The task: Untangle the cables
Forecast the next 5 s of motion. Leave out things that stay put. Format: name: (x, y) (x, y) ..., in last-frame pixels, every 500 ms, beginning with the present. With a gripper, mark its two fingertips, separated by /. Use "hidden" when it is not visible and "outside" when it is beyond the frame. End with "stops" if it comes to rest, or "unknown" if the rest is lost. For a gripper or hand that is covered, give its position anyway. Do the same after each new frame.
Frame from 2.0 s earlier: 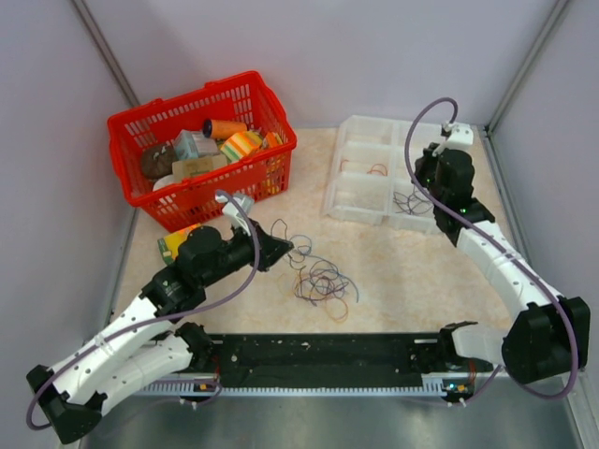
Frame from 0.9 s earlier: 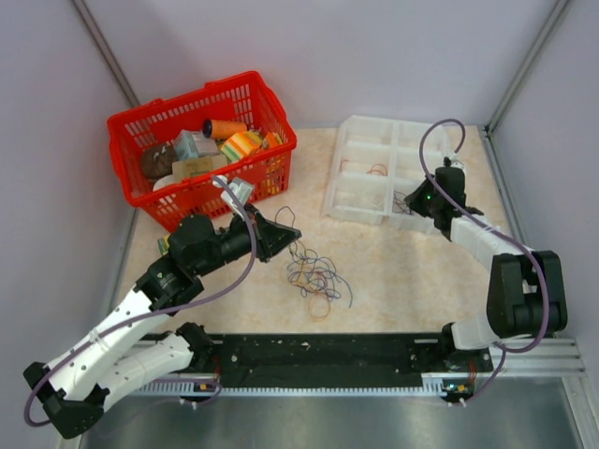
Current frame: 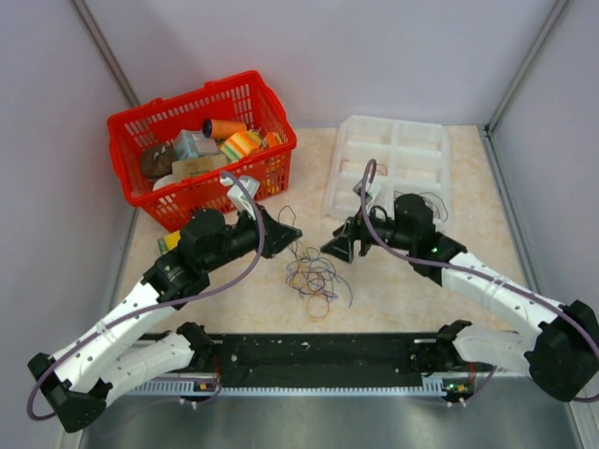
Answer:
yellow cable: (311, 291) (311, 291) (311, 291) (311, 291) (311, 291) (310, 291) (310, 291) (390, 187) (416, 113) (443, 74) (436, 96)
dark purple cable: (302, 254) (303, 254) (303, 255) (300, 252) (298, 251) (298, 251) (298, 252) (291, 262) (295, 266) (296, 267) (297, 260)
dark purple cable: (316, 279) (316, 279) (316, 280) (316, 280) (316, 279) (315, 279) (315, 278) (321, 270) (327, 275) stops
thin red cable: (315, 277) (315, 277) (315, 278) (315, 278) (315, 278) (315, 277) (314, 277) (337, 264) (329, 266) (322, 261) (321, 258)
robot's left gripper: (301, 232)/(301, 232) (303, 237)/(303, 237) (303, 238)/(303, 238) (293, 229)/(293, 229) (290, 224)/(290, 224) (293, 225)/(293, 225) (288, 224)/(288, 224) (257, 265)/(257, 265) (265, 267)/(265, 267) (265, 277)/(265, 277) (276, 246)/(276, 246)
robot's right gripper: (321, 247)/(333, 233) (310, 271)/(314, 255) (299, 268)/(305, 256) (294, 267)/(306, 257) (294, 269)/(304, 260) (286, 264)/(297, 254) (296, 259)/(296, 259) (411, 145)/(411, 145) (461, 32)/(461, 32) outside (437, 78)/(438, 78)

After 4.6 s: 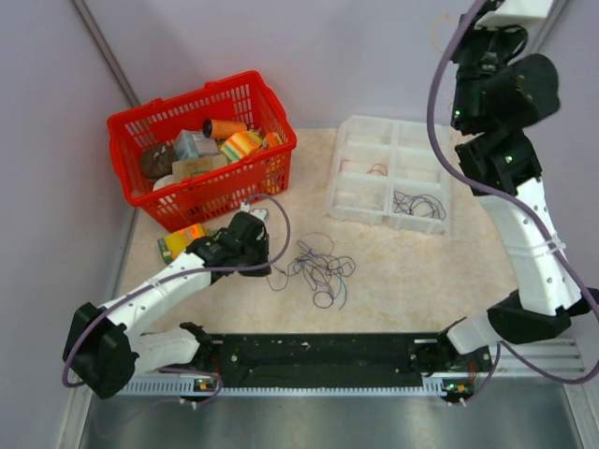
yellow cable: (449, 67) (432, 103) (419, 131) (414, 150) (417, 167) (417, 172) stops
dark purple cable: (296, 268) (297, 259) (299, 250) (299, 239) (299, 231) (297, 231) (298, 230) (301, 229) (300, 230) (299, 231) (289, 236)
robot's left gripper: (269, 271)/(269, 271) (276, 243)/(276, 243) (275, 225)/(275, 225) (278, 202)/(278, 202) (275, 168)/(275, 168) (276, 159)/(276, 159) (283, 163)/(283, 163) (288, 161)/(288, 161) (289, 166)/(289, 166) (290, 163)/(290, 163) (280, 159)/(285, 160)
robot's right gripper: outside (440, 80)/(440, 80) (436, 82)/(436, 82) (434, 113)/(434, 113) (424, 149)/(424, 150) (412, 159)/(422, 162) (332, 162)/(350, 158) (294, 219)/(309, 208) (295, 203)/(311, 191) (286, 210)/(295, 202) (281, 206)/(281, 206)

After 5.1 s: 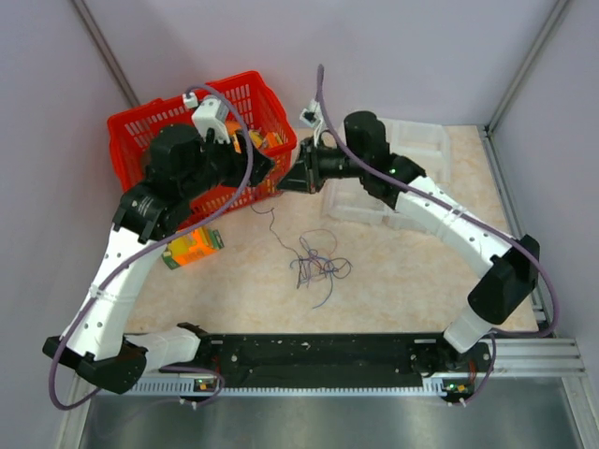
dark purple cable: (285, 238) (291, 242) (293, 239) (295, 236) (301, 215) (336, 145) (348, 132) (350, 135) (391, 120) (444, 100) (437, 132)
blue cable: (317, 269) (317, 269) (317, 269) (317, 269) (317, 269) (324, 246) (330, 243) (336, 247) (333, 247) (327, 246) (325, 246)
dark purple cable: (321, 268) (321, 268) (321, 268) (321, 268) (321, 268) (325, 244) (328, 241) (330, 247) stops
thin red cable: (320, 253) (320, 253) (320, 253) (320, 253) (320, 252) (328, 238) (333, 237) (336, 242) (338, 245) stops
robot's left gripper: (252, 160)/(272, 161) (265, 184)/(265, 184) (279, 161)/(279, 161) (278, 140)/(278, 140) (264, 137)/(280, 136) (213, 140)/(234, 139) (295, 195)/(313, 203) (335, 230)/(344, 242) (339, 236)/(340, 237) (315, 264)/(315, 264) (315, 258)/(315, 258)
robot's right gripper: (275, 187)/(275, 187) (281, 130)/(283, 127) (280, 193)/(290, 178) (269, 189)/(276, 178) (273, 151)/(274, 151) (341, 2)/(342, 2) outside outside outside outside (449, 40)/(450, 40)

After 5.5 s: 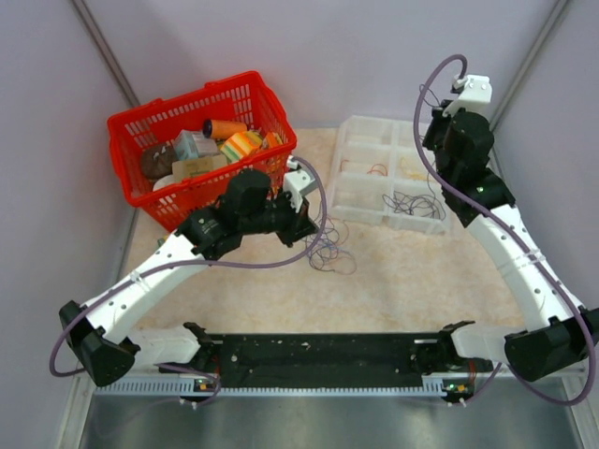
dark purple cable: (426, 166) (428, 177) (422, 195) (420, 196) (417, 198) (415, 200) (415, 200) (416, 201) (417, 204) (417, 205) (411, 203)
blue cable: (324, 245) (322, 220) (315, 203) (311, 199) (310, 198) (309, 197) (308, 200) stops
dark purple cable: (324, 246) (319, 238) (317, 238) (314, 242) (312, 242) stops
thin red cable: (338, 251) (334, 250) (329, 254) (325, 259) stops
robot's left gripper: (318, 229)/(318, 229) (311, 190)/(311, 190) (302, 166)/(302, 166) (303, 158)/(303, 158) (305, 156)/(305, 156) (300, 156)/(300, 156) (299, 158)/(299, 158) (298, 160)/(298, 160) stops
robot's right gripper: (438, 116)/(438, 116) (434, 145)/(434, 145) (414, 188)/(414, 188) (406, 191)/(411, 191) (380, 157)/(402, 157) (386, 184)/(407, 189) (398, 197)/(417, 195) (399, 195)/(408, 193) (416, 192)/(417, 192) (429, 197)/(430, 197) (420, 202)/(445, 205)

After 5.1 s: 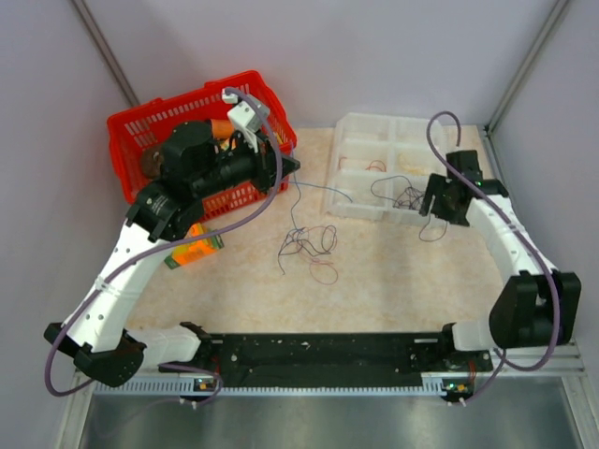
dark purple cable: (410, 202) (408, 199) (407, 195) (403, 190) (401, 192) (399, 194) (403, 192) (407, 192) (411, 196) (414, 199) (415, 199)
robot's right gripper: (427, 215)/(451, 222) (429, 235)/(440, 243) (448, 206)/(448, 206) (417, 196)/(417, 196) (400, 180)/(421, 184) (356, 183)/(368, 186) (361, 182)/(362, 182) (387, 165)/(387, 165) (412, 190)/(412, 190) (404, 201)/(408, 203) (369, 175)/(395, 178)

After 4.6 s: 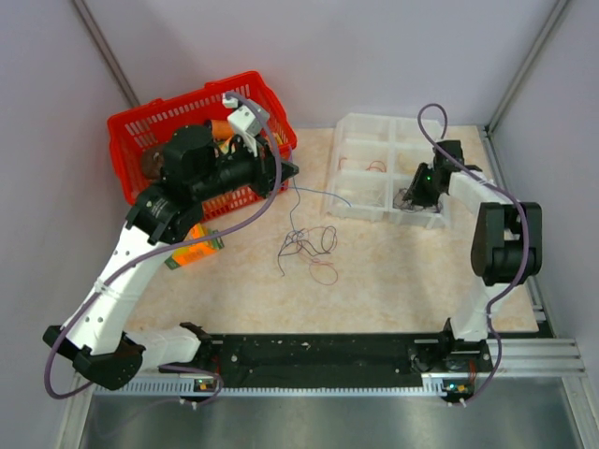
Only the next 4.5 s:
blue cable: (305, 205) (303, 205) (301, 205) (305, 179) (309, 148) (316, 118) (333, 91) (358, 67) (415, 59) (409, 51)
dark purple cable: (309, 243) (306, 244) (303, 244) (307, 236) (311, 226) (314, 215) (315, 199) (321, 193) (381, 191) (384, 172)
thin red cable: (322, 261) (321, 261) (320, 261) (318, 255) (315, 248) (312, 237) (310, 212) (307, 196) (303, 215) (306, 218)
robot's left gripper: (297, 168)/(297, 168) (301, 168)/(301, 168) (297, 169)/(297, 169) (302, 165)/(302, 165) (284, 158)/(295, 162) (268, 192)/(290, 200) (299, 198)/(319, 205) (301, 221)/(302, 221) (280, 241)/(280, 241) (283, 235)/(283, 235)
robot's right gripper: (404, 199)/(411, 203) (355, 176)/(379, 177) (302, 200)/(313, 192) (288, 204)/(302, 192) (291, 185)/(292, 185) (303, 117)/(303, 117) (301, 101)/(302, 101) (340, 63)/(340, 63) (434, 14)/(434, 14) (412, 29)/(412, 29)

